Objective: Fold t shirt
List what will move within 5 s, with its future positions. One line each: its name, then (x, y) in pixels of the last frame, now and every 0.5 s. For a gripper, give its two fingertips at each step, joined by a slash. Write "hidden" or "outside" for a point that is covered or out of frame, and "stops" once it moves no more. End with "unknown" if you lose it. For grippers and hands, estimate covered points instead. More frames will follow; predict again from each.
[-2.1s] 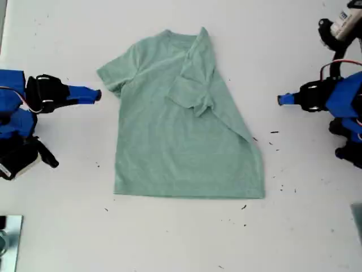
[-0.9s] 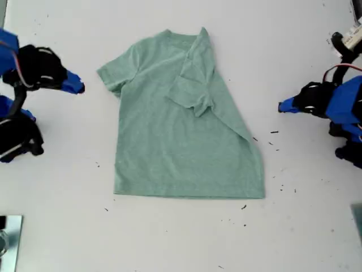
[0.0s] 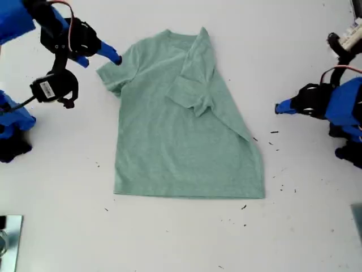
green t-shirt: (180, 125) (180, 125) (172, 119) (172, 120) (176, 127) (177, 128) (177, 128) (177, 128) (178, 128) (184, 128) (191, 131)
robot's left gripper: (99, 58)/(121, 57) (108, 75)/(122, 75) (113, 47)/(114, 47) (170, 73)/(170, 73) (170, 65)/(186, 69) (109, 70)/(110, 70) (100, 107)/(100, 107) stops
robot's right gripper: (280, 110)/(278, 110) (279, 113)/(277, 112) (279, 112)/(277, 112) (279, 114)/(277, 114) (278, 116)/(277, 116) (280, 119)/(278, 118) (289, 122)/(287, 122) (268, 148)/(242, 158) (264, 155)/(242, 162) (262, 158)/(261, 159) (263, 157)/(262, 157)

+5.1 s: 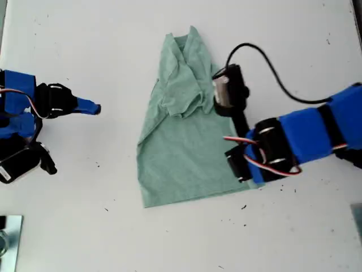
green t-shirt: (193, 132) (189, 133) (185, 133) (185, 133) (185, 133) (185, 133) (177, 135) (168, 137) (179, 130) stops
robot's left gripper: (101, 108)/(101, 108) (101, 108)/(101, 108) (100, 108)/(100, 108) (92, 123)/(92, 122) (91, 174)/(103, 177) (121, 176)/(138, 179) (125, 179)/(126, 179) (111, 163)/(112, 163) (167, 183)/(168, 183) (160, 163)/(176, 170) (79, 154)/(79, 154)
robot's right gripper: (245, 163)/(244, 163) (217, 171)/(197, 181) (282, 122)/(278, 123) (295, 123)/(292, 123) (294, 123)/(292, 123) (293, 122)/(291, 123) (290, 124)/(288, 124) (289, 124)/(287, 125) (289, 126)/(287, 126) stops

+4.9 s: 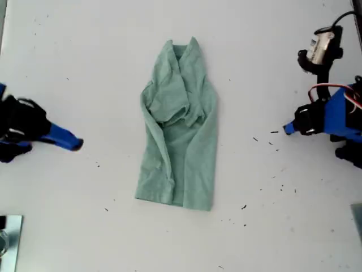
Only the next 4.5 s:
green t-shirt: (179, 130) (179, 130) (179, 130) (179, 130) (179, 129) (176, 151) (177, 130) (180, 97) (181, 82) (181, 82)
robot's left gripper: (78, 144)/(78, 144) (84, 155)/(84, 155) (123, 181)/(138, 191) (140, 187)/(157, 197) (156, 189)/(157, 190) (152, 238)/(152, 239) (175, 121)/(176, 122) (130, 23)/(142, 13) (107, 66)/(111, 62) (100, 107)/(102, 105)
robot's right gripper: (289, 127)/(287, 127) (292, 129)/(290, 129) (227, 168)/(202, 184) (215, 179)/(192, 192) (211, 192)/(209, 193) (208, 213)/(207, 215) (192, 105)/(190, 106) (222, 22)/(214, 21) (257, 65)/(249, 65) (276, 97)/(271, 96)

